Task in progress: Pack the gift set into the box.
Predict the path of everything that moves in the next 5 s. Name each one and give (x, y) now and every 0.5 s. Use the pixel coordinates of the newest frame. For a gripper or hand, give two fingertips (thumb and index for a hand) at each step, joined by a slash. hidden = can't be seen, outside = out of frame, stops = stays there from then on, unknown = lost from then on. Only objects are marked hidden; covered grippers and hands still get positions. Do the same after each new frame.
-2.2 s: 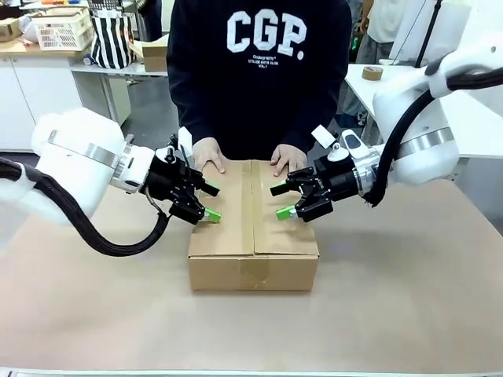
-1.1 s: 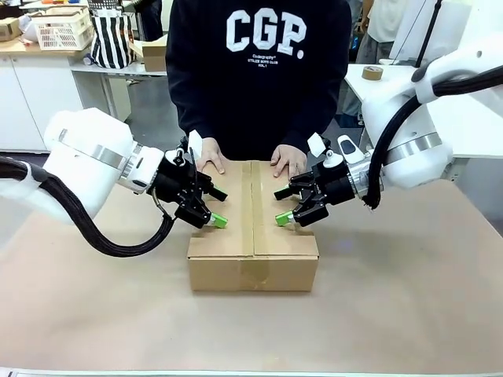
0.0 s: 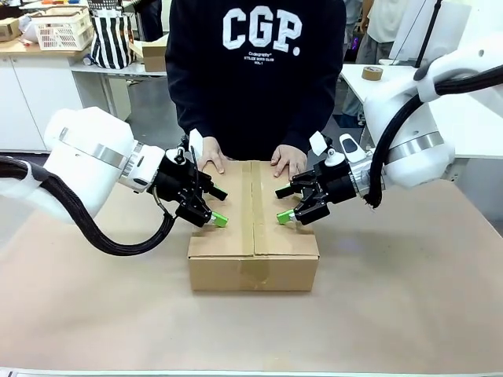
brown packing tape roll: (373, 73) (373, 73) (373, 73) (373, 73) (383, 60) (354, 58) (294, 83) (271, 101) (262, 115) (263, 131) (260, 155)
hand on the left: (226, 160)/(222, 172) (251, 157)/(245, 163) (299, 157)/(295, 165) (305, 151)/(298, 158) (310, 147)/(305, 153) (340, 69)/(345, 82) (290, 73)/(293, 82) (271, 88)/(274, 99) (264, 107)/(269, 123) (259, 170)/(264, 183) (257, 253)/(257, 265)
hand on the right: (272, 163)/(276, 176) (297, 148)/(300, 156) outside (365, 74)/(375, 70) (375, 61)/(390, 56) (348, 53)/(360, 60) (298, 74)/(299, 82) (274, 82)/(281, 98) (262, 89)/(275, 114) (259, 118)/(273, 135) (253, 139)/(270, 155)

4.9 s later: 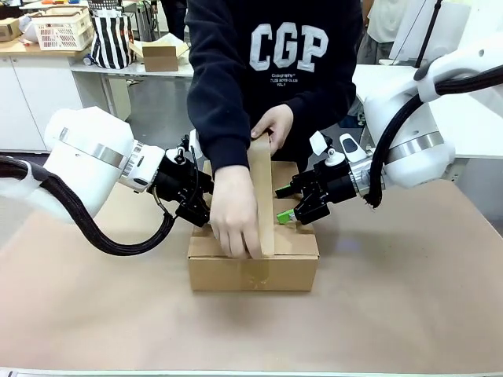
brown packing tape roll: (260, 152) (259, 167) (259, 168) (260, 165) (258, 157) (256, 146) (254, 138) (252, 139) (251, 144) (252, 149) (252, 154)
hand on the left: (258, 245)/(259, 258) (256, 283)/(253, 296) (257, 278)/(248, 297) (267, 250)/(259, 270) (270, 173)/(267, 200) (267, 128)/(266, 160) (263, 122)/(265, 153) (260, 123)/(262, 151) (259, 131)/(261, 158) (256, 141)/(261, 162) (252, 150)/(261, 166)
hand on the right: (252, 135)/(270, 152) (255, 153)/(270, 167) (257, 156)/(270, 168) (259, 152)/(271, 166) (260, 139)/(268, 157) (257, 128)/(263, 146) (254, 123)/(261, 140) (252, 124)/(260, 140) (251, 130)/(259, 145) (251, 140)/(260, 151) (250, 150)/(261, 157)

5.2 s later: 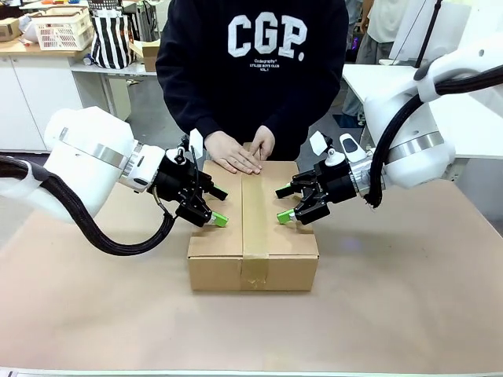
brown packing tape roll: (252, 156) (271, 152) (289, 149) (308, 146) (311, 148) (303, 148) (286, 148) (290, 163) hidden hidden hidden
hand on the left: (251, 154)/(261, 167) (258, 179)/(263, 195) (265, 204)/(264, 223) (273, 232)/(266, 252) (262, 164)/(251, 172) (270, 154)/(261, 156) outside outside outside outside outside
hand on the right: (250, 154)/(262, 159) (268, 148)/(272, 152) (286, 142)/(282, 145) (307, 137)/(295, 138) (308, 141)/(297, 141) (299, 137)/(291, 139) (280, 137)/(272, 140) (284, 156)/(281, 157) outside outside outside
robot's left gripper: (226, 223)/(227, 197) (226, 223)/(227, 197) (226, 223)/(227, 197) (226, 223)/(227, 197) (226, 223)/(227, 197) (226, 223)/(227, 197) (226, 223)/(227, 197) (226, 223)/(227, 197) (226, 223)/(227, 197) (229, 206)/(229, 184) (181, 142)/(185, 147)
robot's right gripper: (276, 197)/(277, 218) (276, 197)/(277, 218) (276, 197)/(277, 218) (277, 197)/(277, 218) (277, 197)/(277, 218) (277, 197)/(277, 218) (277, 197)/(277, 218) (277, 197)/(277, 218) (277, 197)/(277, 218) (278, 187)/(278, 202) (325, 161)/(323, 148)

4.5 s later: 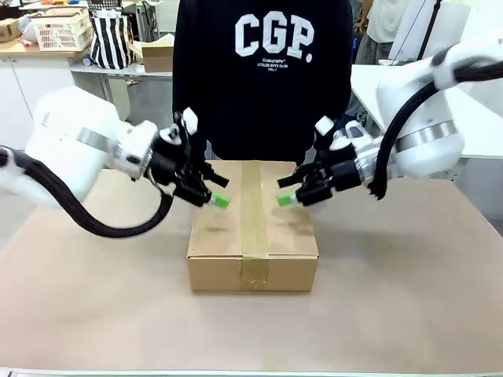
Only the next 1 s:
robot's left gripper: (229, 206)/(229, 184) (181, 142)/(185, 147) (109, 147)/(111, 164)
robot's right gripper: (278, 187)/(278, 202) (325, 161)/(323, 148) (403, 159)/(407, 140)

